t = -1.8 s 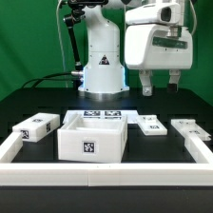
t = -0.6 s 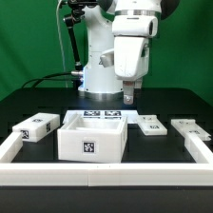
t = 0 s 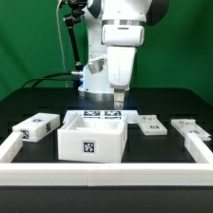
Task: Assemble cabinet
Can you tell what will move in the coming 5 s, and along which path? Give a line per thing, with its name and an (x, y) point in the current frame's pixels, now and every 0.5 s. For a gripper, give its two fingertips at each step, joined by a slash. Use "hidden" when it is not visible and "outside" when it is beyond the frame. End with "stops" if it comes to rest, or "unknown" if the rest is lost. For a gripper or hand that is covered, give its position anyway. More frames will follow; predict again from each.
white cabinet body: (93, 138) (93, 138) (93, 138) (93, 138) (95, 136) (97, 134) (97, 134) (107, 137) (125, 142) (152, 147) (166, 149)
gripper: (120, 108)/(120, 101) (109, 113)/(111, 105) (112, 121)/(117, 112) (111, 135)/(116, 124) (113, 133)/(115, 128) (114, 131)/(114, 130) (114, 131)/(114, 130) (124, 136)/(124, 135) (127, 136)/(127, 136) (155, 142)/(155, 141) (171, 144)/(170, 143)

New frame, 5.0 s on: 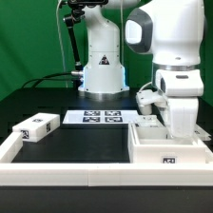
white cabinet door with handle: (190, 129) (190, 129) (190, 129) (190, 129) (190, 129) (190, 129) (190, 129) (190, 129) (190, 129) (184, 122) (170, 115)
gripper: (171, 144)/(170, 143) (173, 146)/(171, 141) (176, 139)/(169, 127) (176, 111)/(168, 103) (191, 112)/(183, 104) (194, 115)/(183, 106) (197, 127)/(186, 117) (195, 132)/(185, 122) (189, 127)/(188, 126) (187, 125)/(186, 124) (169, 113)/(168, 112)

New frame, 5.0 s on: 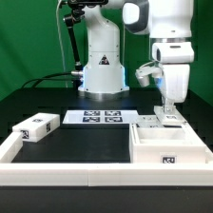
white cabinet door with handle: (170, 115) (167, 116) (166, 117) (168, 117) (170, 119) (171, 121) (174, 128) (179, 133) (181, 137) stops
gripper: (169, 113)/(168, 112) (166, 113)/(165, 113) (165, 114)/(165, 113) (167, 114)/(166, 114) (167, 116)/(167, 115) (169, 118)/(169, 117) (172, 125)/(172, 124) (176, 129)/(175, 128) (179, 134)/(178, 133) (177, 131)/(175, 128) (173, 120)/(168, 111)

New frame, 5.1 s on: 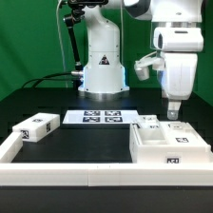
white cabinet door with handle: (152, 125) (152, 125) (152, 125) (152, 125) (152, 125) (152, 125) (152, 125) (152, 125) (152, 126) (149, 118) (142, 115)
gripper: (172, 117)/(166, 107) (164, 100)/(160, 92) (163, 101)/(158, 93) (163, 107)/(151, 99) (164, 108)/(152, 100) (162, 118)/(150, 109) (157, 127)/(147, 116) (154, 125)/(149, 119) (152, 122)/(151, 121) (149, 114)/(148, 114) (138, 108)/(138, 107)

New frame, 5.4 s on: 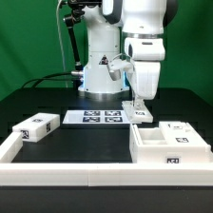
white cabinet door with handle: (137, 111) (139, 111) (141, 112) (142, 115) (141, 117) (142, 118) (144, 117) (144, 118) (143, 120) (145, 122) (148, 126)
gripper: (137, 107)/(137, 106) (138, 107)/(138, 106) (140, 108)/(140, 107) (140, 111)/(140, 110) (141, 113)/(140, 112) (141, 114)/(141, 113) (143, 113)/(143, 112) (144, 114)/(143, 113) (142, 115)/(141, 114) (143, 116)/(142, 115) (146, 121)/(145, 120)

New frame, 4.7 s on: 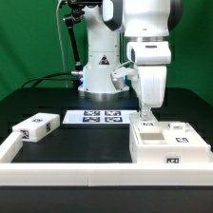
white cabinet door with handle: (146, 123) (149, 128) (151, 132) (153, 136) stops
gripper: (144, 117)/(143, 116) (147, 123)/(146, 122) (149, 127)/(148, 126) (152, 133)/(151, 131) (152, 129)/(152, 128) (150, 115)/(144, 107) (147, 92)/(156, 90) (148, 92)/(159, 91) (134, 99)/(164, 96) (133, 101)/(167, 97) (133, 121)/(167, 116)

